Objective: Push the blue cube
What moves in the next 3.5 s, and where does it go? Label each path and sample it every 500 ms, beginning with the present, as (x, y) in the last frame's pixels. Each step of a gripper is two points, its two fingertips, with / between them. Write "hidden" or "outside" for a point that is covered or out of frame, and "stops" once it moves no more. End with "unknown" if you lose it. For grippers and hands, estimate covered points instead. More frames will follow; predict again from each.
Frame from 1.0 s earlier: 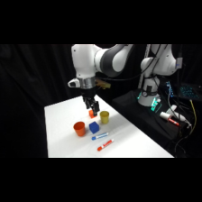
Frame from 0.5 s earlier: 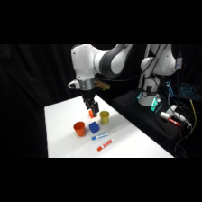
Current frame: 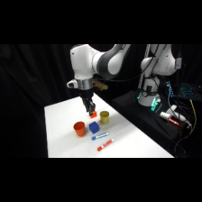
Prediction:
black robot gripper: (91, 115)/(88, 111) (88, 116)/(87, 115) (88, 119)/(87, 118) (92, 122)/(91, 121) (93, 124)/(92, 123) (94, 124)/(93, 123) (94, 120)/(93, 119) (93, 116)/(92, 115)

